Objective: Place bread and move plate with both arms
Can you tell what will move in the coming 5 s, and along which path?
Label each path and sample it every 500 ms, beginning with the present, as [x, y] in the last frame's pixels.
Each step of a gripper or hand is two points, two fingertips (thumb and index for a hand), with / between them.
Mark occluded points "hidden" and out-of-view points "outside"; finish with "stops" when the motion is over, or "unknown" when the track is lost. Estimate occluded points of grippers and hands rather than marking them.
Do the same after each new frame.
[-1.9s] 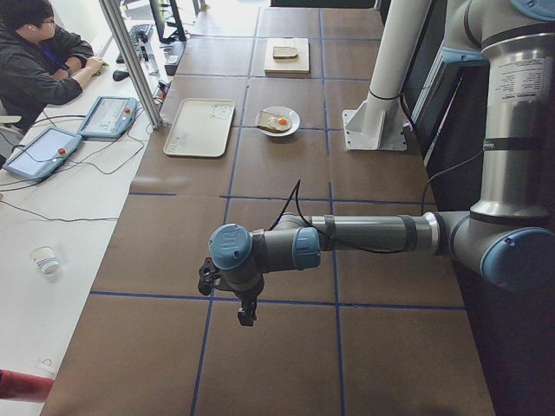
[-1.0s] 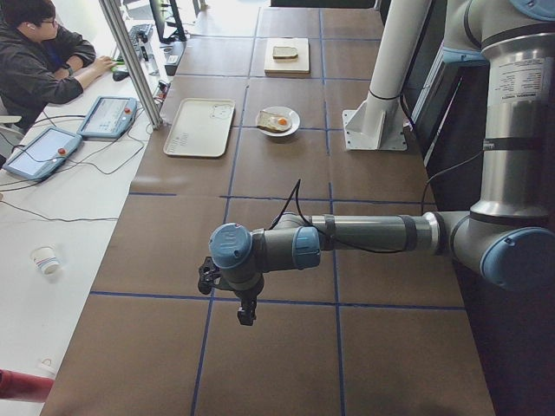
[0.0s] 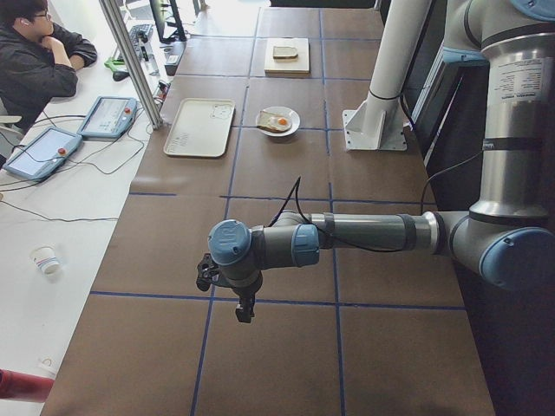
hand on the left: [44, 38]/[47, 36] [32, 38]/[31, 36] [24, 37]/[20, 35] [25, 37]/[21, 34] stops
robot's right gripper: [272, 5]/outside [274, 21]/[276, 17] [278, 37]/[280, 32] [282, 46]/[283, 40] [282, 51]/[283, 45] [282, 52]/[283, 46] [283, 51]/[284, 46] [284, 52]/[285, 48] [285, 51]/[285, 50] [285, 50]/[285, 50] [285, 46]/[285, 46]

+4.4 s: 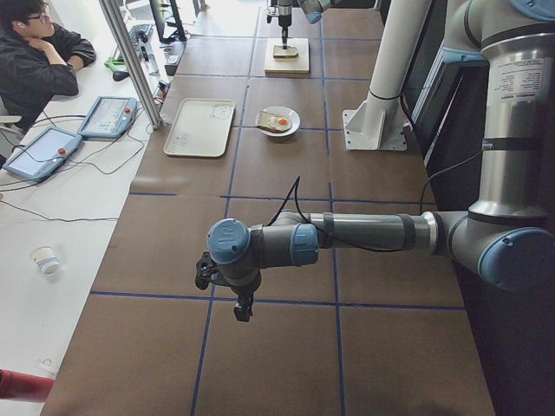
plain bread slice: [285, 52] [277, 51] [270, 50] [265, 57] [271, 88] [272, 98] [274, 108] [276, 118] stops
robot's left gripper: [250, 314]/[257, 282] [250, 314]/[256, 281] [249, 312]/[256, 280] [250, 313]/[257, 281] [251, 316]/[258, 283] [251, 316]/[258, 283] [251, 316]/[257, 283] [251, 315]/[257, 283] [250, 314]/[256, 282] [244, 288]/[249, 257] [242, 229]/[244, 201]
robot's right gripper: [285, 51]/[285, 50] [285, 47]/[285, 46] [281, 41]/[281, 41] [265, 46]/[265, 46] [275, 82]/[275, 82] [279, 109]/[279, 109] [280, 112]/[280, 112] [281, 113]/[281, 113] [277, 109]/[278, 109] [265, 85]/[268, 85] [256, 64]/[258, 60]

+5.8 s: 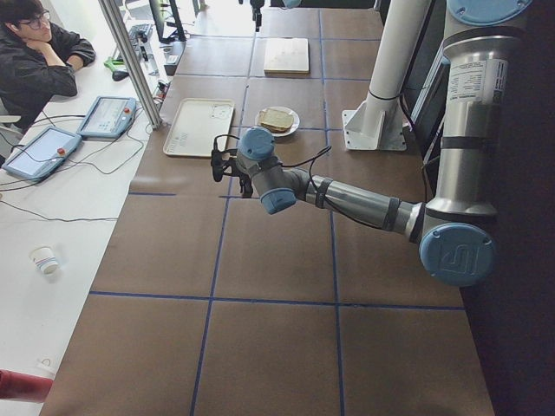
robot's left gripper: [244, 192]/[241, 166] [254, 173]/[248, 149] [263, 158]/[255, 137] [273, 151]/[266, 133] [277, 148]/[272, 134] [278, 143]/[275, 133] [282, 140]/[279, 132] [283, 137]/[280, 130] [283, 135]/[282, 130] [283, 132]/[282, 128] [278, 124]/[278, 122]
robot's right gripper: [258, 32]/[255, 22] [261, 17]/[258, 8] stops

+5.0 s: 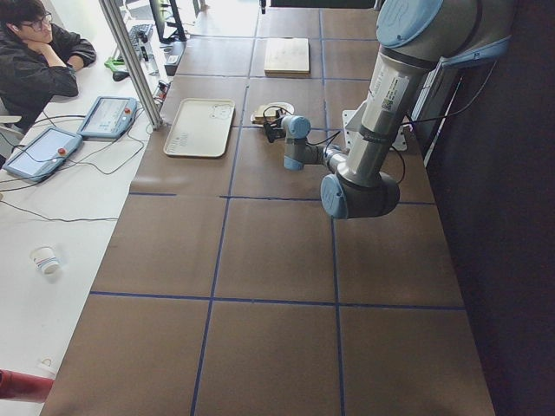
plain bread slice: [271, 113] [257, 98] [232, 105] [205, 114] [199, 117] stops
round white plate: [273, 116] [259, 101] [234, 109] [208, 119] [201, 123] stops
toast with fried egg: [270, 117] [256, 103] [231, 110] [204, 120] [197, 123] stops
robot's left gripper: [279, 125]/[278, 123] [267, 110]/[266, 109] [232, 113]/[232, 112] [212, 126]/[211, 125] [218, 131]/[216, 128] [222, 138]/[213, 122] [220, 151]/[213, 131] [213, 178]/[214, 159] [201, 216]/[209, 197] [197, 263]/[208, 236] [223, 309]/[231, 277]
robot's right gripper: [263, 16]/[262, 8] [263, 16]/[262, 8] [263, 15]/[262, 7] [264, 15]/[262, 7] [264, 15]/[262, 7] [263, 15]/[262, 8] [263, 15]/[262, 7] [261, 12]/[261, 5] [268, 8]/[268, 1] [277, 8]/[277, 1] [280, 8]/[280, 2]

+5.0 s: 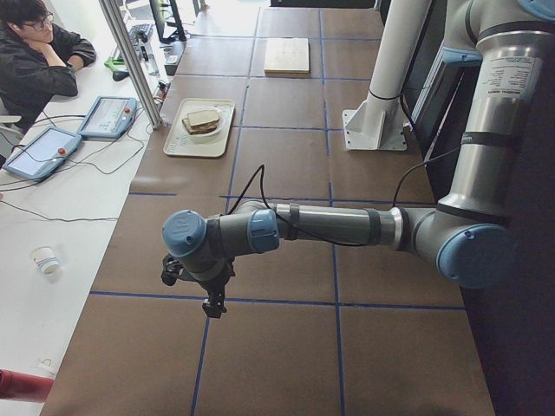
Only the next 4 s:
robot's left gripper: [221, 308]/[229, 275] [242, 323]/[248, 289] [240, 322]/[248, 289] [243, 326]/[251, 293] stops

